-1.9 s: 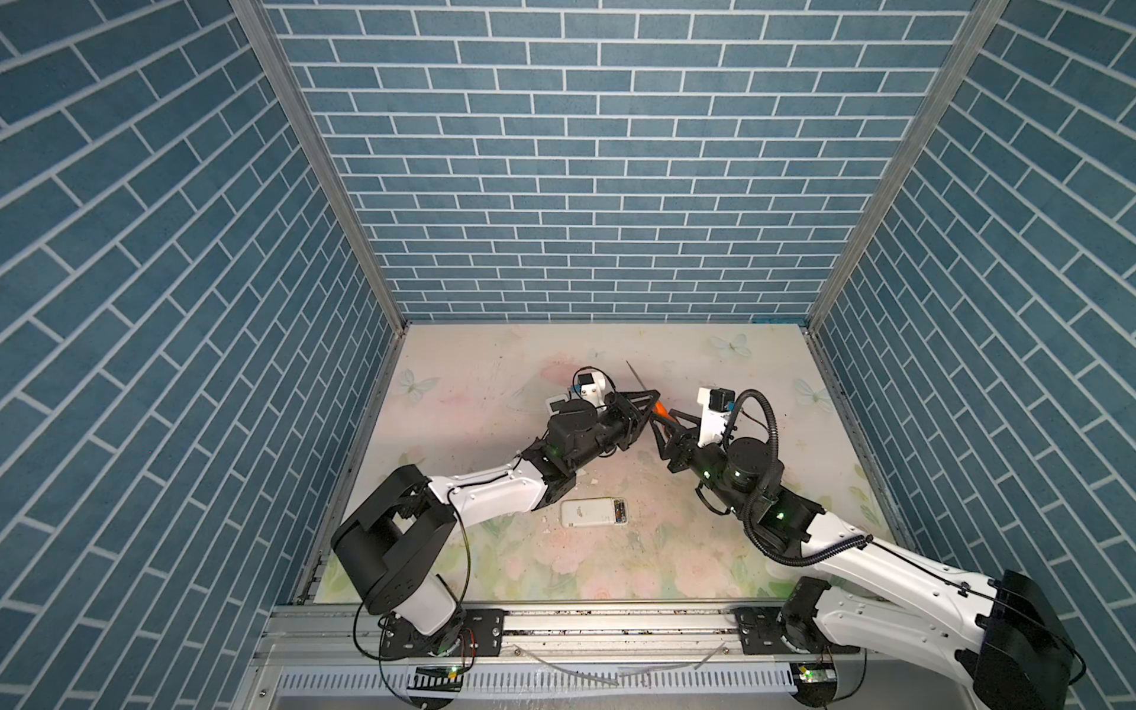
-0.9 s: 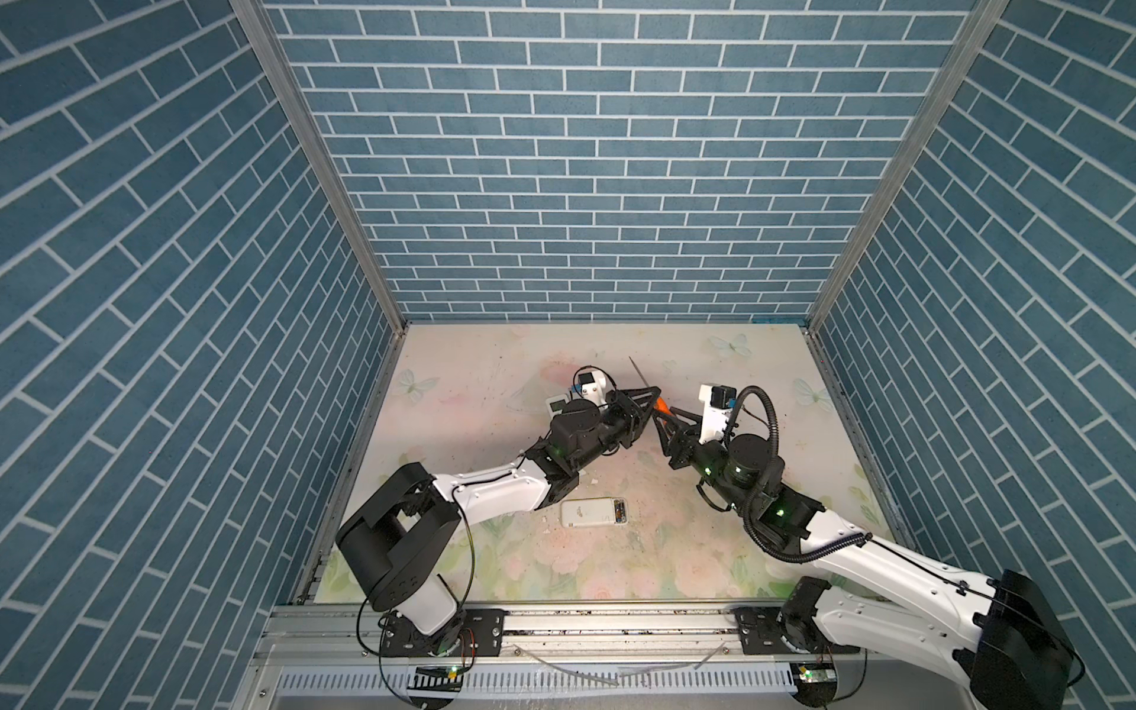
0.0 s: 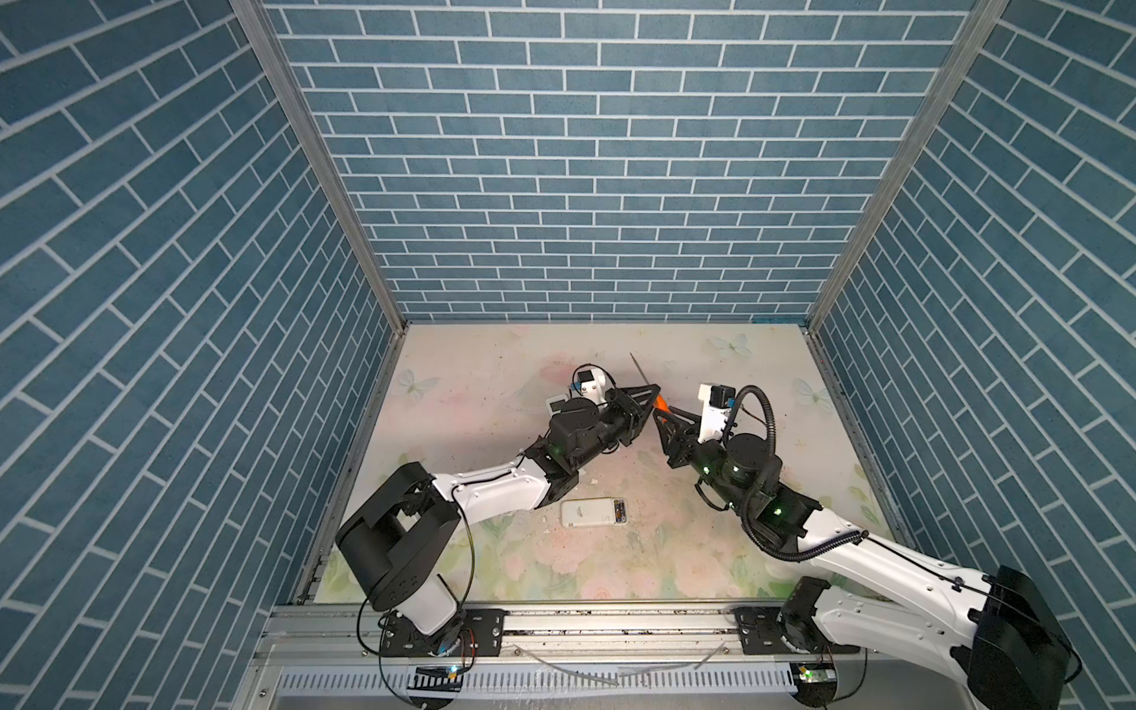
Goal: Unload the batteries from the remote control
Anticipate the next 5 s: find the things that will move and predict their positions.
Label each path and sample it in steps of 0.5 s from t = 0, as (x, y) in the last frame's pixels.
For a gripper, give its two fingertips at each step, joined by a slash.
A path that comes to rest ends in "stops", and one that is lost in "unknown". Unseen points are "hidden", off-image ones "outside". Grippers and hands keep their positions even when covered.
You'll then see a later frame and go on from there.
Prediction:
orange-handled screwdriver: (659, 398) (657, 399) (657, 402) (672, 409) (684, 449) (685, 488) (685, 511) (683, 514) (680, 514) (677, 505) (664, 496)
robot's left gripper: (658, 394)/(659, 389) (657, 394)/(658, 388) (656, 398)/(656, 392) (631, 421)/(636, 406) (574, 457)/(586, 449) (576, 479)/(590, 477) (568, 499)/(582, 498) (564, 519)/(584, 518) (566, 505)/(603, 518) (563, 515)/(595, 538) (571, 514)/(595, 534)
robot's right gripper: (657, 410)/(669, 408) (657, 410)/(665, 409) (656, 414)/(665, 412) (672, 420)/(683, 417) (687, 473)/(698, 467) (691, 520)/(701, 511) (695, 524)/(705, 514) (692, 525)/(702, 515) (682, 523)/(691, 513) (682, 515)/(690, 505) (669, 503)/(677, 493)

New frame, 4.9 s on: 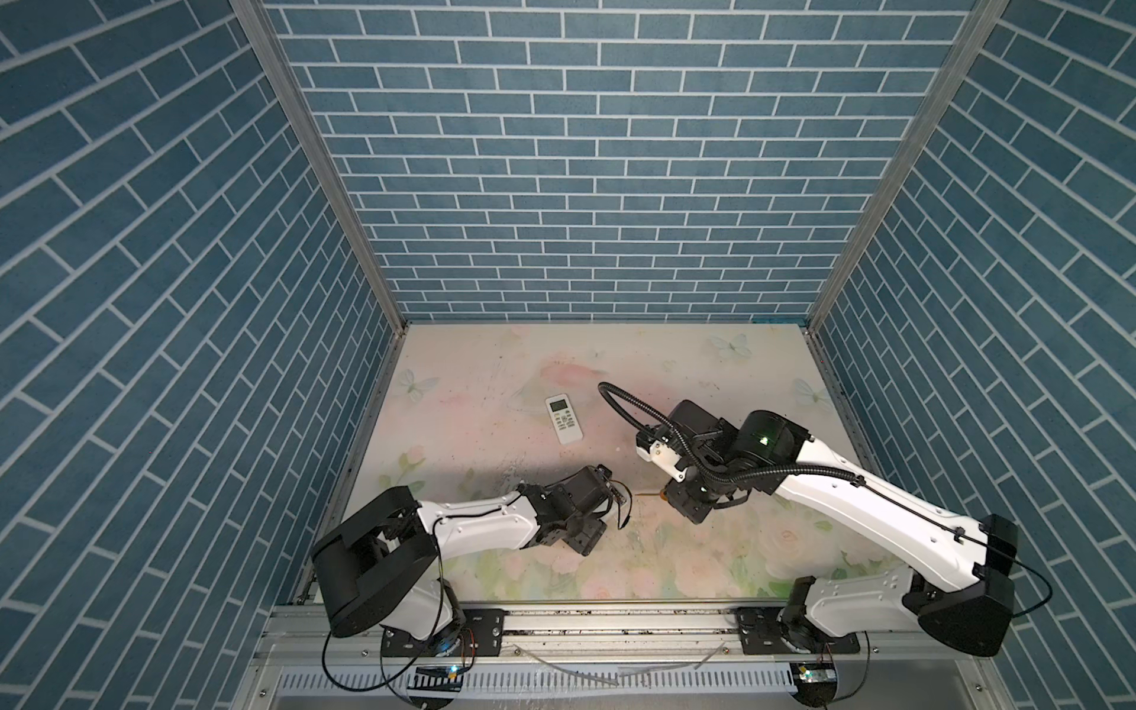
robot's right gripper: (672, 503)/(679, 493) (665, 510)/(672, 500) (660, 503)/(666, 492) (657, 500)/(662, 489) (657, 501)/(661, 489) (656, 501)/(661, 490) (652, 501)/(657, 489) (655, 499)/(659, 488) (657, 498)/(662, 487) (646, 487)/(651, 476) (653, 475)/(659, 464)

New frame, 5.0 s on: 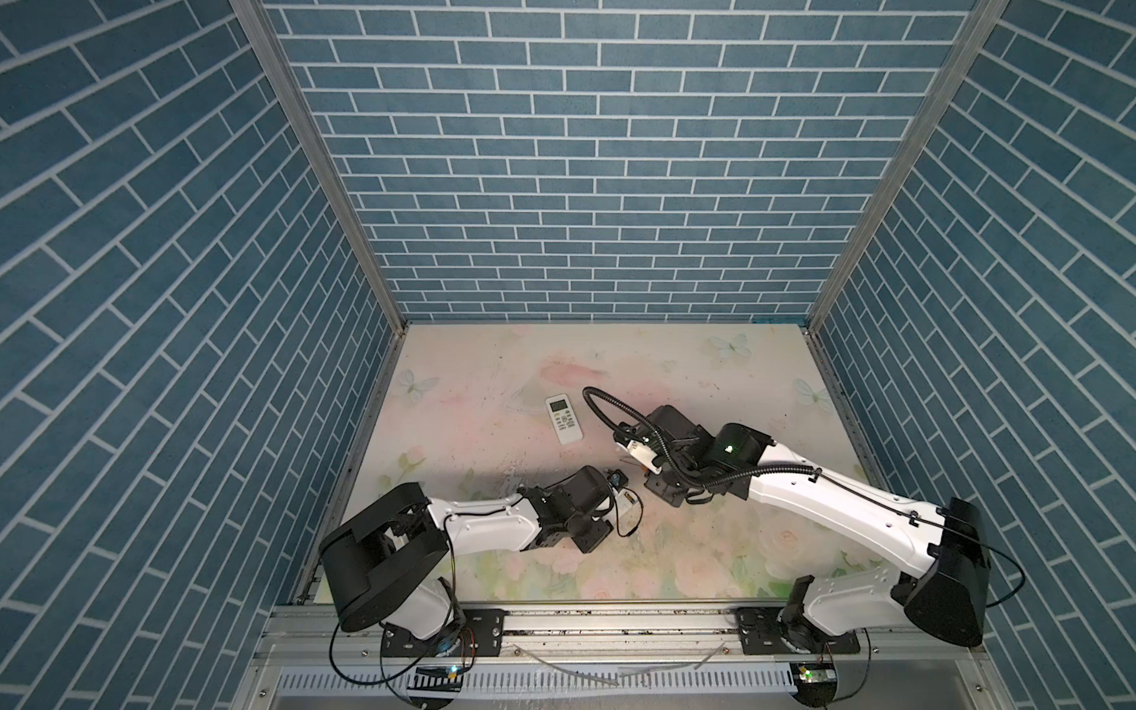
orange-handled screwdriver: (653, 485) (680, 465) (699, 475) (708, 484) stops
white remote with open battery compartment: (612, 509) (615, 509) (630, 508) (645, 508) stops
robot's left gripper: (592, 511)/(608, 531) (592, 509)/(607, 530) (615, 496)/(628, 519) (628, 503)/(640, 527) stops
robot's right gripper: (653, 475)/(659, 464) (683, 473)/(693, 468) (706, 463)/(716, 467) (711, 485)/(719, 491) stops

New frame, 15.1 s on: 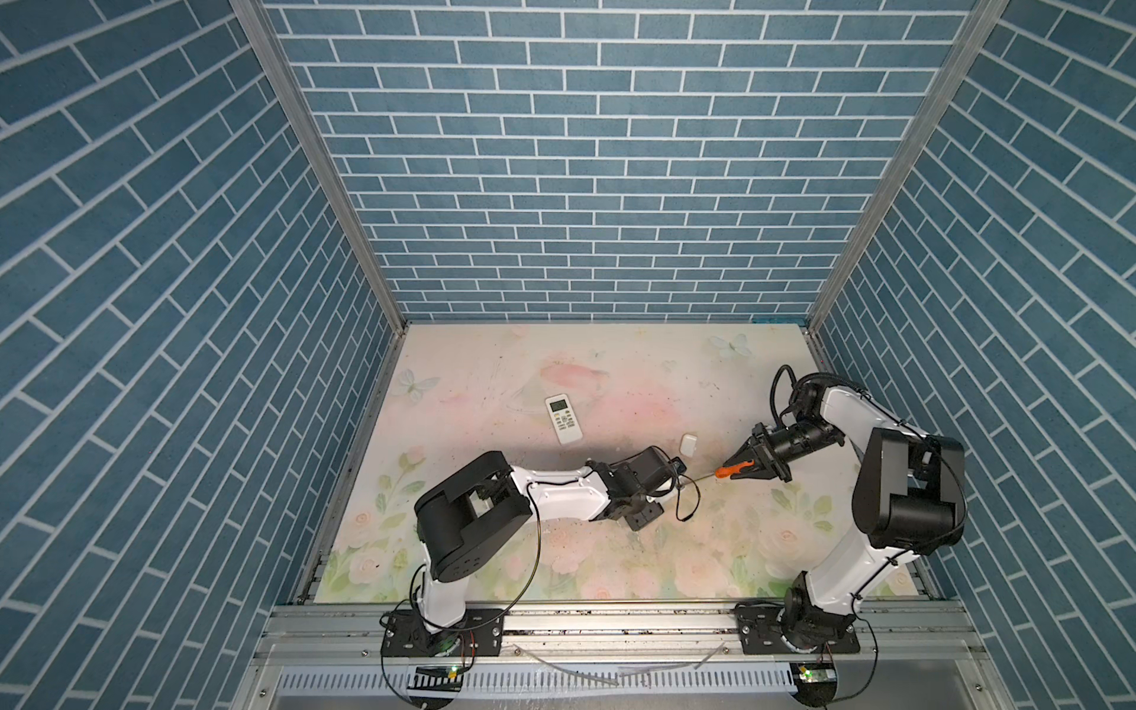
orange-handled screwdriver: (721, 474) (719, 474) (719, 473) (719, 472) (719, 470) (726, 461) (743, 458) (757, 463) (759, 482) (750, 484) (747, 483)
white remote with open battery compartment: (662, 492) (662, 490) (663, 489) (664, 488) (666, 486) (673, 488) (675, 494) (679, 500) stops
robot's left gripper: (636, 496)/(650, 518) (636, 497)/(650, 518) (631, 487)/(646, 507) (638, 481)/(651, 503) (642, 482)/(655, 504) (655, 488)/(667, 511) (660, 499)/(675, 527) (638, 500)/(667, 533) (603, 520)/(637, 546) (610, 530)/(645, 556) (626, 525)/(663, 547)
robot's right gripper: (722, 470)/(728, 480) (719, 470)/(725, 481) (715, 467)/(719, 478) (718, 469)/(722, 479) (720, 469)/(726, 479) (728, 461)/(735, 471) (746, 456)/(753, 465) (760, 464)/(769, 471) (757, 488)/(767, 494) (749, 487)/(759, 493) (742, 486)/(751, 492)

